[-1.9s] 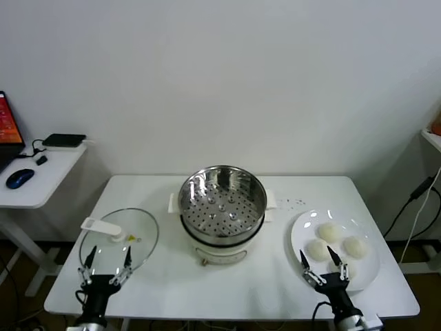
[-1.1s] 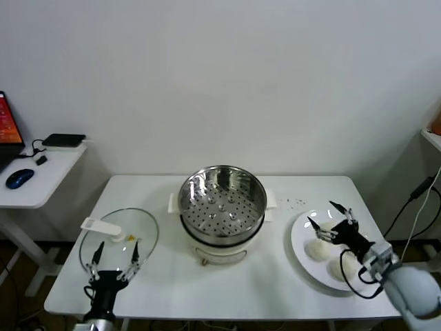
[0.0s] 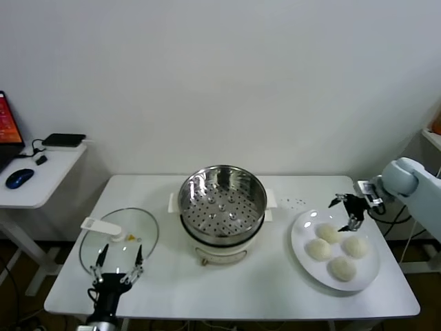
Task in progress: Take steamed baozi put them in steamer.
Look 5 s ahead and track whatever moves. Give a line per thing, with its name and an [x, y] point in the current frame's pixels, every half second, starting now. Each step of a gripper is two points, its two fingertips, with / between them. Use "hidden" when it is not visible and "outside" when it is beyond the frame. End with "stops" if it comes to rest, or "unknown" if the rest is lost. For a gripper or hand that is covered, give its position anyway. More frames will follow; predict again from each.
white baozi: [329, 232] [329, 232] [329, 232] [329, 232] [328, 231] [324, 220] [302, 186] [261, 161] [231, 167] [224, 179] [225, 186]
robot's left gripper: [106, 241]/[139, 241] [104, 240]/[136, 241] [104, 241]/[136, 242] [104, 242]/[137, 242] [105, 244]/[137, 244] [104, 244]/[137, 245] [105, 243]/[137, 243] [101, 244]/[135, 244] stops
robot's right gripper: [333, 208]/[342, 232] [330, 215]/[342, 237] [326, 220]/[339, 242] [326, 220]/[337, 240] [327, 222]/[335, 237] [323, 211]/[332, 226] [294, 171]/[307, 184] [246, 148]/[263, 158] [218, 166]/[237, 170] [219, 178]/[236, 181] [218, 185]/[236, 187]

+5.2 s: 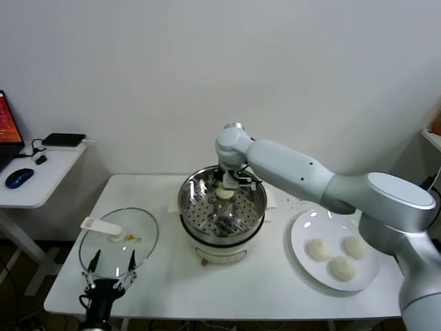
white baozi: [318, 250] [318, 250] [318, 250] [318, 250] [318, 250] [318, 250] [318, 250] [318, 250] [318, 250] [315, 241] [301, 205]
robot's left gripper: [98, 246]/[132, 246] [98, 247]/[132, 247] [100, 246]/[133, 246] [104, 242]/[138, 243] [107, 242]/[140, 243] [106, 245]/[140, 246] stops
robot's right gripper: [218, 187]/[237, 189] [215, 186]/[239, 188] [229, 167]/[254, 174] [283, 168]/[302, 189] [320, 200]/[332, 224] [322, 226]/[333, 250] [318, 234]/[328, 258] [317, 238]/[326, 261] [316, 240]/[323, 258] [312, 231]/[318, 249] [300, 192]/[305, 210]

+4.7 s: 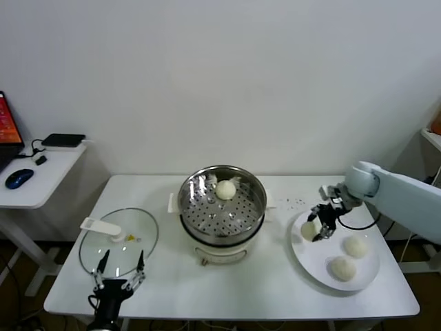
white baozi: [311, 230] [294, 188] [257, 191] [220, 194] [203, 201] [201, 207] stops
robot's right gripper: [308, 219]/[314, 237] [291, 176]/[295, 195] [245, 163]/[249, 181] [210, 181]/[214, 198] [202, 194]/[205, 212] [201, 194]/[206, 215] [219, 179]/[226, 201] [273, 175]/[287, 197] [326, 205]/[342, 229] [347, 237]/[362, 262] [345, 249]/[359, 275]

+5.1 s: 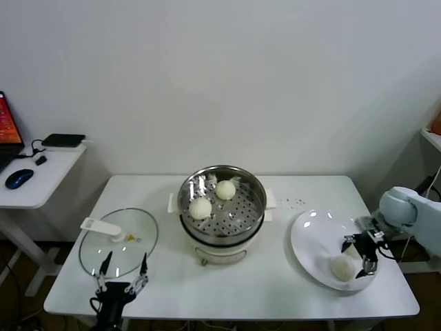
white baozi: [342, 268] [342, 268] [341, 265] [335, 248] [312, 206] [272, 178] [245, 183] [229, 202] [220, 218] [221, 224] [220, 225]
robot's right gripper: [344, 251]/[358, 277] [338, 253]/[351, 278] [337, 256]/[349, 278] [330, 239]/[342, 261] [305, 194]/[324, 213] [262, 168]/[288, 178] [223, 180]/[249, 182] [210, 203]/[235, 204] [211, 217]/[236, 216] [211, 223]/[236, 223] [209, 225]/[236, 224]

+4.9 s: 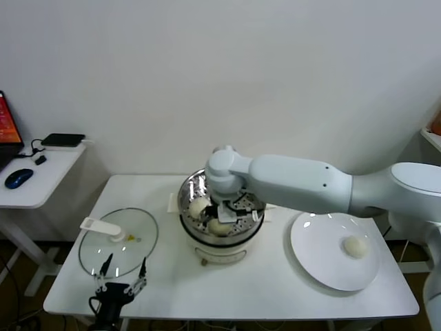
white baozi: [356, 247] [356, 247] [356, 247] [356, 247] [356, 247] [356, 247] [356, 247] [356, 247] [356, 247] [354, 244] [334, 216]
robot's left gripper: [111, 250]/[144, 253] [112, 249]/[144, 253] [116, 245]/[148, 249] [120, 240]/[153, 245] [126, 241]/[158, 246] [128, 242]/[160, 247] [127, 244]/[158, 249] [126, 245]/[157, 250] [126, 245]/[157, 250] [125, 246]/[156, 251] [122, 242]/[154, 247]
robot's right gripper: [209, 225]/[236, 224] [212, 213]/[240, 214] [241, 177]/[266, 193] [302, 174]/[316, 197] [346, 205]/[355, 230] [364, 232]/[377, 257] [358, 234]/[371, 258] [351, 231]/[364, 255] [351, 235]/[364, 258] [351, 234]/[362, 255] [334, 214]/[342, 234]

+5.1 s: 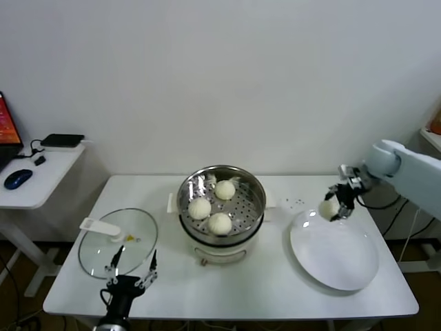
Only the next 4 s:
white baozi: [329, 210] [297, 204] [265, 197] [246, 198] [246, 205] [245, 207] stops
robot's right gripper: [329, 205]/[336, 225] [293, 171]/[299, 190] [256, 171]/[262, 190] [246, 189]/[252, 207] [244, 196]/[250, 215] [243, 192]/[250, 213] [247, 174]/[254, 196] [261, 146]/[260, 170] [284, 132]/[270, 153]

